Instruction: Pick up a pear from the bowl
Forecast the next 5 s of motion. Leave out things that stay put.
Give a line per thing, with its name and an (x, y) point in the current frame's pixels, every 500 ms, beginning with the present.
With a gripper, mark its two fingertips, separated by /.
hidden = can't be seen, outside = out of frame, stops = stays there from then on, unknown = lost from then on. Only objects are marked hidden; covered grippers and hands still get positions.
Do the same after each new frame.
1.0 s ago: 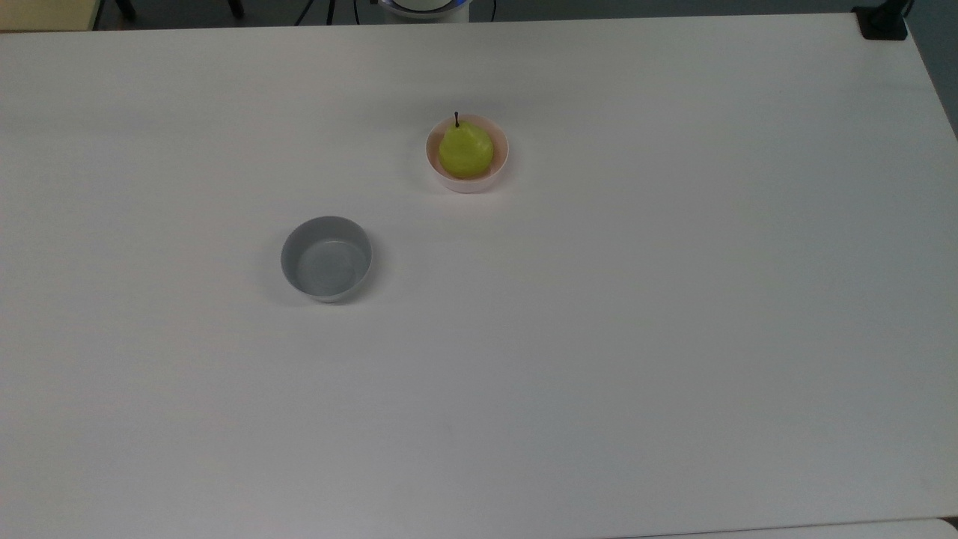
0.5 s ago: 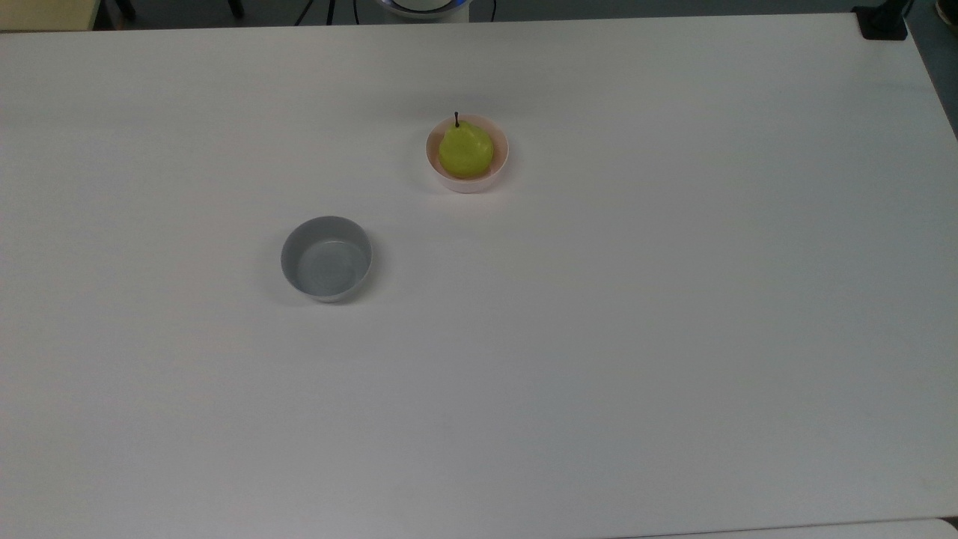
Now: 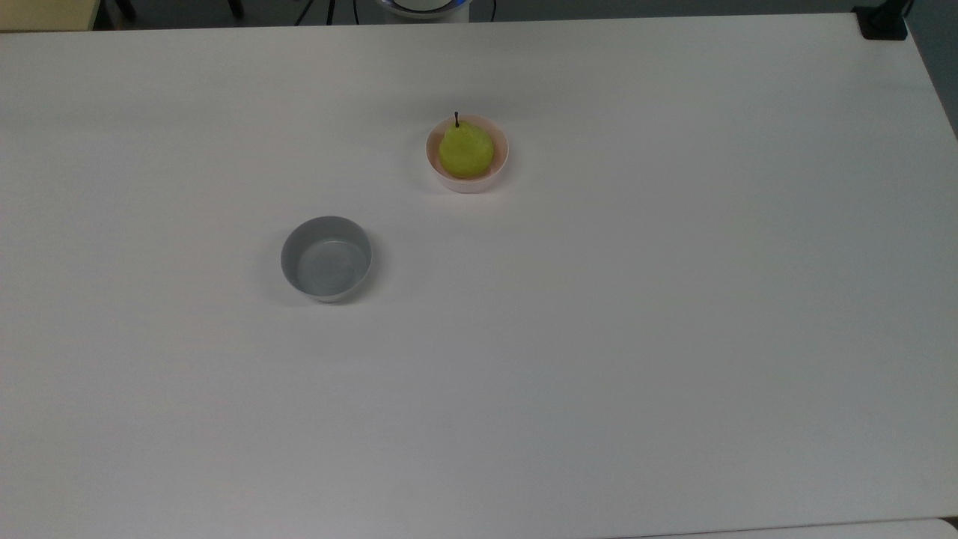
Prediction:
green pear: (465, 151) (465, 151) (465, 151) (465, 151) (465, 151) (464, 151) (464, 149) (466, 129) (461, 94) (353, 102) (307, 134)
gripper: outside (388, 48)/(464, 38) (434, 107)/(498, 91) (442, 134)/(502, 118) (442, 149)/(493, 134) (441, 152)/(487, 138) (442, 151)/(486, 139) (444, 130)/(489, 117) (439, 90)/(489, 77) (319, 94)/(372, 86) (281, 138)/(330, 132)

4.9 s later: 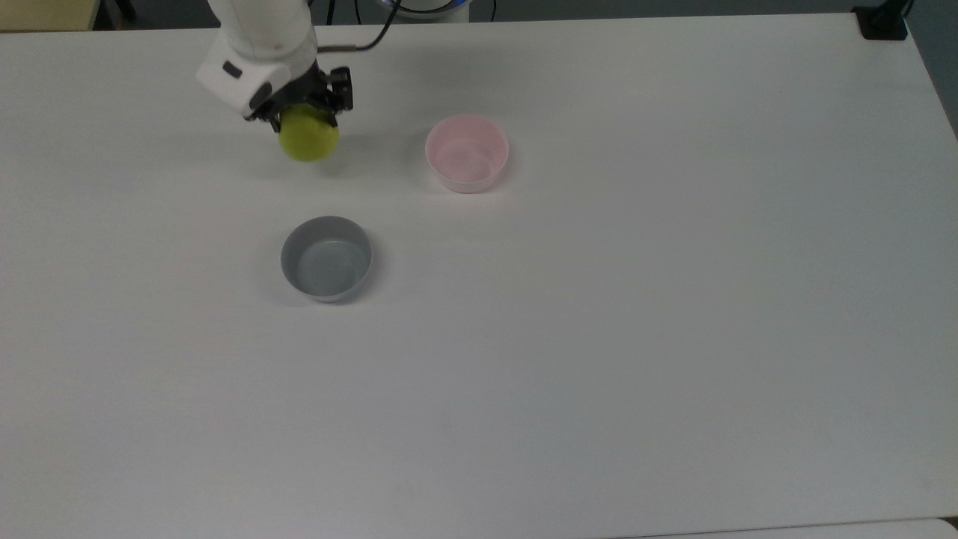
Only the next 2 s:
green pear: (307, 132) (306, 156) stops
gripper: (281, 131)/(331, 125) (278, 158)/(328, 152) (254, 145)/(321, 139) (267, 88)/(347, 89) (337, 33)/(424, 39)

